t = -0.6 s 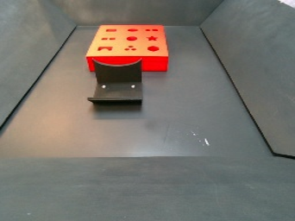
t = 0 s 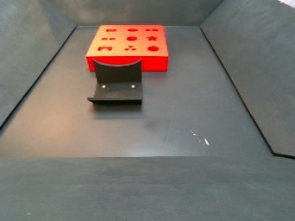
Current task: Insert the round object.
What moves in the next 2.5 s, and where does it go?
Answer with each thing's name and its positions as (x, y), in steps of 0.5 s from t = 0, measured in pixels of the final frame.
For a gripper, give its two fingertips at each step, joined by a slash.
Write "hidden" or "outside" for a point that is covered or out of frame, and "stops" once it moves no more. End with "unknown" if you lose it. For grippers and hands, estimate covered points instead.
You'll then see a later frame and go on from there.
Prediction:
green cylindrical peg: hidden (139, 1) (131, 8) (127, 16) (129, 20) (130, 22)
robot gripper: outside outside outside (120, 11)/(134, 11) (121, 15)/(135, 15) (122, 18)/(136, 18)

